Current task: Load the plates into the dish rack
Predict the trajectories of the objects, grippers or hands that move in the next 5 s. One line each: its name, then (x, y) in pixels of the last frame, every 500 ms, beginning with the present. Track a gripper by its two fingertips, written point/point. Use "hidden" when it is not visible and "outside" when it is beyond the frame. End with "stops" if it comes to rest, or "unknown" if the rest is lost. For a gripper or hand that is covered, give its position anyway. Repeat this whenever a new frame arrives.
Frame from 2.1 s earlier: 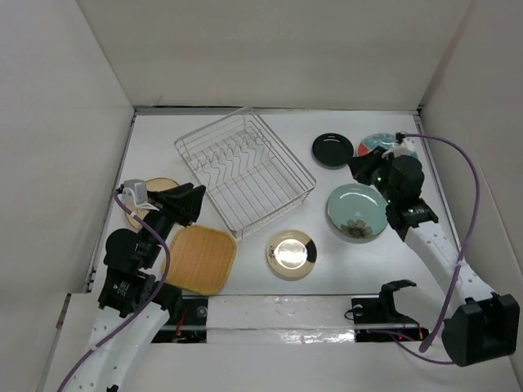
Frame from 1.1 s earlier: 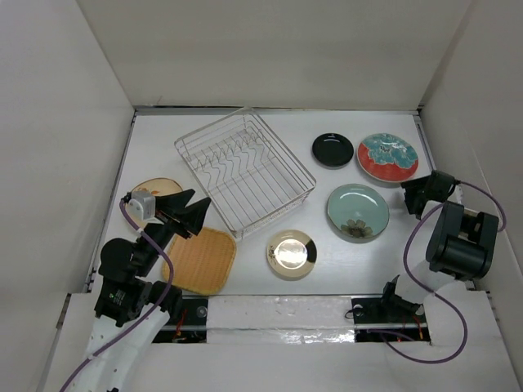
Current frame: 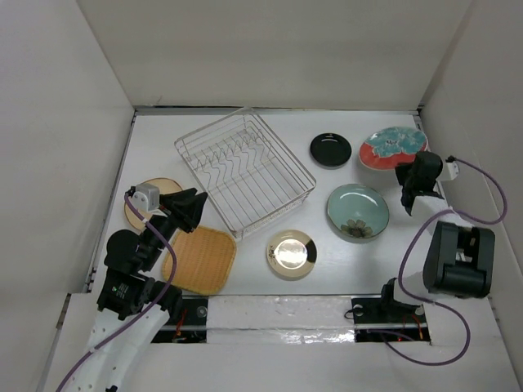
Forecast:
red and teal plate: (393, 148) (346, 133) (291, 125) (262, 116) (270, 114) (266, 125) (264, 130) stops
robot's right gripper: (398, 162)/(398, 163) (328, 94)/(329, 94) (272, 109)/(272, 109) (276, 100)/(277, 100) (282, 95)/(282, 94) (274, 110)/(275, 109) (266, 114)/(278, 110) (336, 127)/(336, 127) (350, 152)/(360, 160) (342, 149)/(344, 153) (342, 149)/(342, 149)

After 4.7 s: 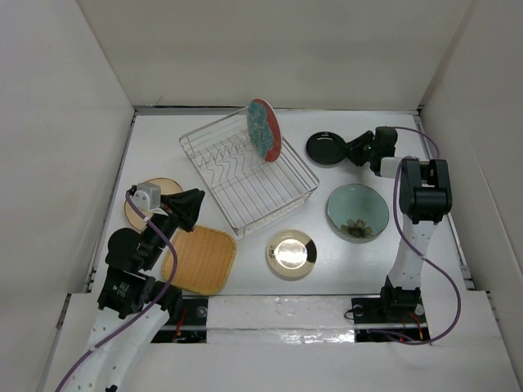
small black plate: (326, 148) (332, 144) hidden hidden hidden hidden hidden (257, 143) stops
small cream plate with black patch: (292, 254) (292, 254) (292, 254) (292, 254) (292, 254) (292, 254) (292, 254) (292, 254) (292, 254) (288, 251) (274, 217)
robot's right gripper: (341, 146)/(344, 153) (343, 154)/(343, 154) (335, 82)/(335, 82) (272, 103)/(272, 103) (269, 109)/(269, 109) (264, 127)/(264, 127) (259, 132)/(267, 128) (303, 199)/(303, 199) (311, 261)/(325, 261) (304, 255)/(304, 255) (297, 223)/(297, 223)

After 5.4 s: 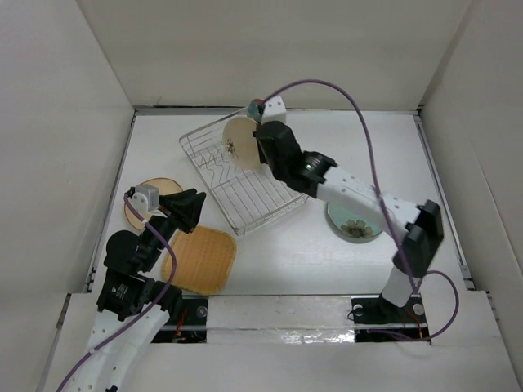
green flower plate: (358, 212) (358, 212) (358, 212) (358, 212) (358, 212) (358, 212) (357, 211) (355, 207) (362, 188) (317, 140) (253, 114)
robot's right gripper: (266, 139)/(266, 139) (271, 117)/(271, 117) (267, 125)/(267, 125) (256, 146)/(256, 146) (258, 156)/(269, 154) (373, 196)/(373, 196) (384, 220)/(393, 236) (371, 220)/(372, 221) (381, 207)/(381, 207) (340, 133)/(340, 133) (275, 104)/(275, 104)

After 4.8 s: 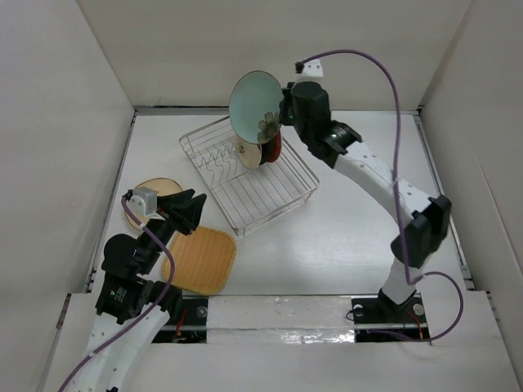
green flower plate: (257, 107) (248, 126) (244, 134) (244, 143) stops
square woven bamboo plate: (199, 260) (199, 260) (199, 260) (199, 260) (199, 260) (199, 260) (198, 260) (203, 267) (230, 207) (242, 123) (240, 141)
robot's left gripper: (193, 189)/(204, 193) (193, 189)/(203, 193) (193, 189)/(203, 193) (193, 189)/(203, 192) (197, 188)/(199, 189) (196, 188)/(202, 190) (194, 189)/(201, 191) (192, 189)/(200, 192) (168, 190)/(179, 192) (169, 189)/(181, 192) (174, 189)/(185, 191)
robot's right gripper: (283, 101)/(283, 101) (265, 117)/(265, 117) (252, 132)/(252, 132) (240, 141)/(257, 137) (244, 215)/(244, 215) (226, 266)/(240, 266) (218, 266)/(223, 268) (229, 271)/(229, 272) (247, 208)/(248, 207) (250, 113)/(252, 112) (241, 127)/(242, 126)

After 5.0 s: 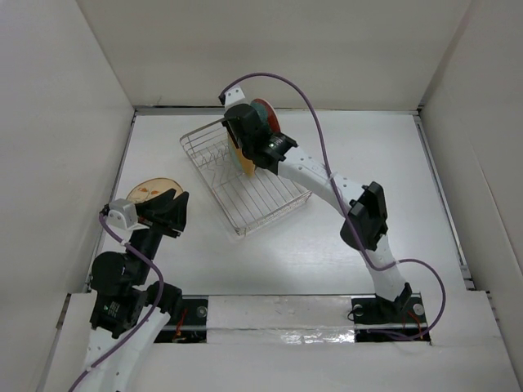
beige bird-pattern plate: (154, 204) (154, 204) (154, 204) (154, 204) (154, 204) (154, 204) (145, 202) (158, 238) (158, 239) (163, 239) (168, 239)
robot's left gripper: (174, 189)/(185, 191) (175, 188)/(186, 191) (175, 188)/(187, 191) (170, 188)/(173, 189) (158, 190)/(165, 191) (159, 190)/(166, 191) (159, 190)/(167, 191) (159, 190)/(167, 191) (160, 190)/(167, 191) (155, 193)/(163, 194) (156, 192)/(163, 193)
robot's right gripper: (241, 127)/(242, 126) (238, 127)/(239, 127) (232, 133)/(246, 127) (174, 190)/(174, 190) (171, 223)/(186, 220) (170, 214)/(185, 216) (174, 209)/(174, 209) (190, 228)/(190, 228) (182, 229)/(190, 228) (183, 237)/(183, 237) (192, 224)/(192, 224)

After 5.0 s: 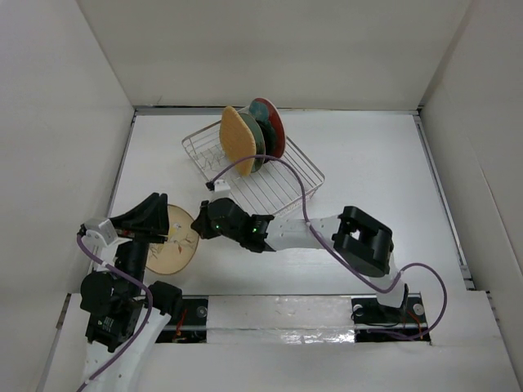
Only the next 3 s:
beige bird-pattern plate: (168, 239) (209, 157) (227, 123) (224, 138) (222, 152) stops
robot's left gripper: (156, 192)/(163, 193) (160, 191)/(168, 192) (169, 188)/(176, 189) (171, 188)/(178, 189) (171, 188)/(178, 189) (171, 186)/(182, 188) (171, 184)/(195, 186)
robot's right gripper: (192, 224)/(192, 224) (225, 150)/(225, 150) (247, 104)/(247, 104) (239, 126)/(239, 126) (232, 148)/(232, 148) (221, 154)/(248, 145) (315, 162)/(341, 162)

